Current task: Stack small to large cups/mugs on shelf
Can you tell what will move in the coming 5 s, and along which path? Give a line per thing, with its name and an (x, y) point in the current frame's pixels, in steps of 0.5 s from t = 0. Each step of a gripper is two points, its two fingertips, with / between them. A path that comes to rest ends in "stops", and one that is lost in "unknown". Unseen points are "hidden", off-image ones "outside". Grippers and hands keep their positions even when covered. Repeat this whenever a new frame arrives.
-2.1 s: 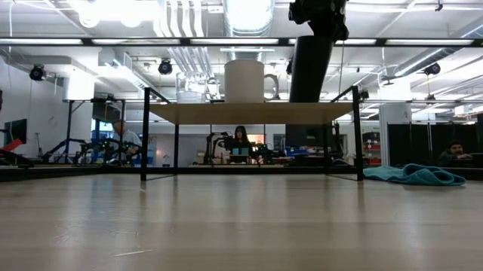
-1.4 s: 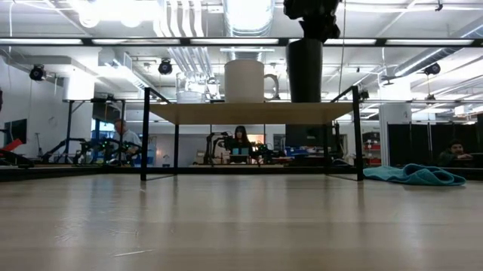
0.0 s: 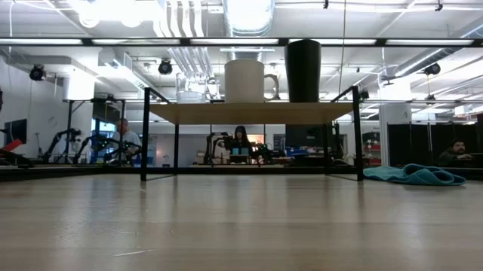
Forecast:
robot's left gripper: outside outside (230, 40)/(231, 38) (245, 45)/(247, 43) (243, 54)/(245, 53) (240, 61)/(242, 59) (241, 68)/(244, 66) (241, 68)/(244, 67) (255, 37)/(256, 33) outside outside
robot's right gripper: outside outside outside/(295, 1) (290, 2)/(291, 4) (289, 4)/(291, 5) (289, 3)/(290, 5) (289, 4)/(291, 5) (289, 4)/(291, 5) (289, 3)/(290, 5) (294, 36)/(295, 37) (291, 47)/(293, 48)

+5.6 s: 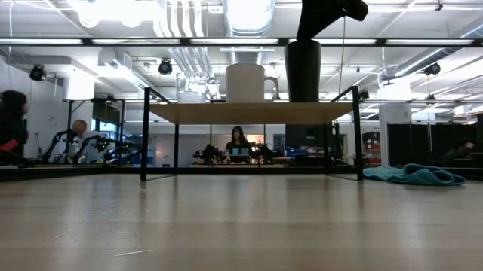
robot's right gripper: (291, 48)/(292, 49) (291, 52)/(293, 52) (291, 54)/(293, 54) (291, 57)/(293, 57) (292, 60)/(294, 60) (293, 62)/(294, 62) (293, 62)/(294, 63) (294, 64)/(295, 64) (309, 29)/(310, 30) outside outside

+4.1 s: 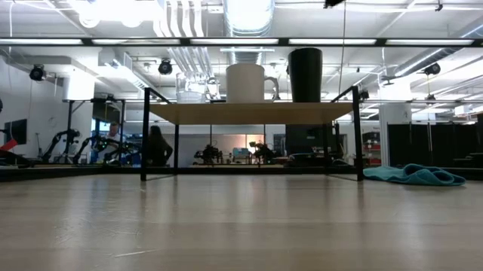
robot's left gripper: outside outside outside outside (99, 11)/(96, 5) (111, 40)/(108, 34) (120, 69)/(117, 64) (123, 74)/(121, 70) stops
robot's right gripper: (316, 16)/(318, 17) outside outside outside (378, 38)/(377, 41) (373, 60)/(372, 62) (371, 73)/(370, 75) (368, 99)/(367, 100) (366, 81)/(365, 82) (372, 78)/(372, 79) (372, 81)/(371, 82)

